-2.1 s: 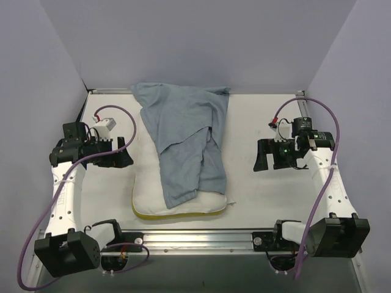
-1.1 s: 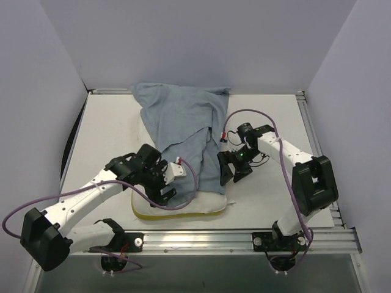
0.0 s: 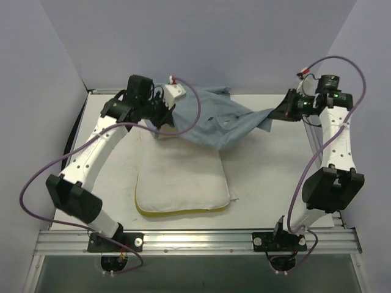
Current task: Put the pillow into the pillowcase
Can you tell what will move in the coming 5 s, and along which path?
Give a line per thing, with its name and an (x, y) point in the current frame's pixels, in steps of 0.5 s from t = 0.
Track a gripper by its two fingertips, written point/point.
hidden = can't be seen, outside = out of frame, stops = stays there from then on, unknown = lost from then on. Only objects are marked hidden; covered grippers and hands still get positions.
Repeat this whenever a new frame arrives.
white pillow with yellow edge: (181, 161) (181, 161) (181, 161) (181, 161) (175, 160) (153, 154) (122, 139) (120, 139) (117, 141) (115, 142) (110, 149)
blue-grey pillowcase: (208, 116) (241, 118) (230, 147) (227, 153) (222, 153) (213, 154) (216, 156) (216, 158) (221, 161) (229, 166) (234, 167)
robot's left gripper: (172, 119)/(172, 119) (200, 126)/(200, 126) (172, 168)/(173, 183) (137, 147)/(151, 150) (149, 156)/(150, 156) (108, 148)/(108, 148) (86, 120)/(94, 124) (112, 139)/(126, 145) (105, 154)/(120, 158) (102, 147)/(117, 151) (112, 162)/(125, 167)
robot's right gripper: (268, 116)/(269, 116) (305, 149)/(306, 150) (280, 199)/(292, 188) (256, 124)/(269, 122) (245, 129)/(254, 130) (261, 135)/(270, 136) (275, 162)/(286, 161) (261, 128)/(275, 123) (292, 141)/(302, 136) (284, 145)/(301, 137) (239, 147)/(249, 138)

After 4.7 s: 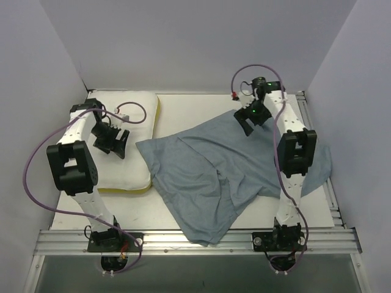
white pillow with yellow edge: (115, 142) (106, 154) (98, 150) (99, 150) (99, 149) (99, 149) (117, 146) (124, 142) (120, 156) (119, 159) (119, 159)
blue-grey pillowcase: (232, 169) (236, 165) (244, 156) stops
robot's left gripper: (110, 153)/(124, 157) (104, 170)/(116, 177) (87, 134)/(101, 144) (105, 134)/(122, 135) (96, 120)/(114, 123) (103, 125)/(118, 128) (130, 119)/(130, 119) (139, 124)/(139, 124) (140, 144)/(140, 144) stops
robot's right gripper: (248, 136)/(260, 126) (245, 135)/(256, 126) (260, 135)/(276, 128) (243, 139)/(260, 134) (253, 148)/(271, 144) (254, 150)/(273, 147) (254, 149)/(271, 147) (245, 147)/(251, 146) (232, 152)/(241, 149) (232, 150)/(239, 147) (227, 147)/(235, 144)

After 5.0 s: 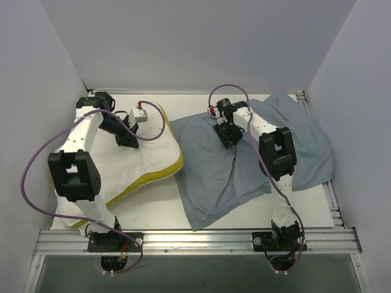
white pillow with yellow edge: (119, 159) (119, 159) (134, 156) (161, 166) (176, 176) (181, 166) (175, 158) (170, 154) (169, 153) (169, 148) (168, 147)
blue-grey pillowcase: (244, 156) (244, 156) (245, 156) (246, 156) (247, 155) (247, 155) (247, 147) (247, 141) (247, 141) (249, 138) (249, 138)
robot's left gripper: (139, 146)/(139, 146) (139, 146)/(139, 146) (134, 132)/(134, 132) (185, 172)/(185, 172) (193, 171)/(193, 171) (203, 165)/(203, 165) (192, 137)/(192, 137) (189, 137)/(190, 153) (201, 165)/(199, 180) (199, 148)/(199, 148) (196, 150)/(196, 150)
robot's right gripper: (227, 148)/(234, 144) (237, 145)/(239, 144) (233, 129)/(234, 128) (242, 137)/(243, 137) (242, 142)/(244, 142) (238, 142)/(240, 142) (237, 143)/(243, 141) (246, 159)/(257, 161) (241, 158)/(253, 162) (238, 154)/(249, 156) (224, 154)/(236, 154)

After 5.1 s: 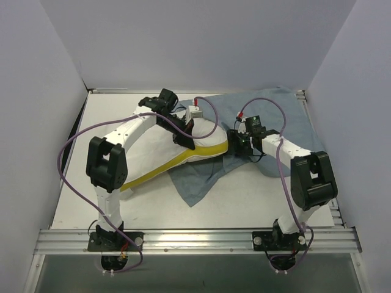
white pillow with yellow edge: (167, 147) (170, 143) (173, 143) (172, 144) (170, 145) (170, 145) (168, 144) (160, 152) (170, 173) (172, 178) (177, 183)
blue-grey pillowcase: (249, 138) (250, 135) (251, 136) (250, 141) (249, 145) (248, 145) (243, 152) (236, 166) (240, 187) (243, 192) (249, 201)
robot's left gripper: (195, 149)/(195, 149) (197, 145)/(197, 145) (213, 146)/(213, 146) (198, 151)/(204, 154) (170, 136)/(180, 146) (160, 134)/(170, 140) (157, 104)/(167, 112) (162, 123)/(164, 130) (168, 142)/(168, 142) (172, 146)/(172, 146) (192, 146)/(192, 146)
robot's right gripper: (224, 154)/(235, 155) (232, 155)/(234, 155) (224, 167)/(225, 166) (214, 165)/(222, 164) (220, 145)/(230, 141) (216, 143)/(218, 143) (202, 133)/(210, 130) (202, 162)/(211, 158) (207, 107)/(224, 102) (197, 143)/(206, 139) (181, 128)/(182, 128)

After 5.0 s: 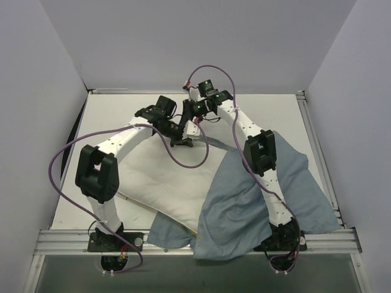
white pillow with yellow edge: (177, 183) (176, 185) (176, 185) (174, 179) (158, 157) (159, 156) (159, 154) (160, 154) (166, 155) (170, 155) (169, 156)
blue-grey pillowcase: (249, 201) (249, 202) (250, 201) (253, 190) (233, 156) (233, 144) (232, 136) (233, 135) (237, 137) (239, 141) (236, 149)
robot's left gripper: (193, 145)/(193, 145) (185, 147)/(185, 147) (184, 151)/(184, 151) (190, 144)/(190, 144) (146, 129)/(146, 129) (152, 123)/(165, 134) (165, 164)/(168, 183) (174, 170)/(174, 170) (182, 168)/(182, 168) (193, 155)/(193, 155) (180, 166)/(187, 171)
robot's right gripper: (179, 128)/(180, 128) (210, 132)/(224, 127) (209, 156)/(210, 156) (179, 126)/(180, 126) (201, 99)/(218, 98) (226, 145)/(241, 146) (220, 170)/(237, 176) (210, 178)/(227, 184) (204, 181)/(206, 182) (188, 200)/(190, 199) (212, 149)/(221, 146)

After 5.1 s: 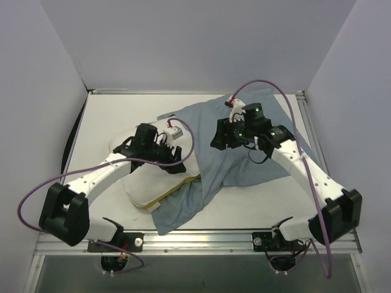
white pillow with yellow edge: (169, 156) (169, 156) (169, 156) (174, 166) (186, 185) (186, 187) (186, 190) (188, 191) (194, 185) (178, 186) (171, 175)
blue-grey pillowcase: (235, 150) (235, 150) (235, 150) (230, 169) (221, 208) (223, 207) (224, 211) (225, 211) (228, 201) (224, 196) (218, 162)
robot's left gripper: (178, 163)/(186, 169) (138, 150)/(152, 153) (127, 151)/(141, 152) (148, 150)/(148, 150) (146, 152)/(156, 158) (171, 138)/(176, 150) (174, 159)/(174, 159) (180, 155)/(180, 155) (197, 154)/(197, 154) (159, 148)/(159, 148) (141, 149)/(141, 149)
robot's right gripper: (211, 144)/(221, 141) (189, 139)/(202, 132) (195, 139)/(196, 138) (158, 163)/(159, 162) (187, 179)/(196, 177) (214, 121)/(227, 122) (202, 154)/(211, 153) (196, 144)/(197, 144) (177, 121)/(178, 121) (160, 110)/(172, 112) (225, 140)/(239, 138)

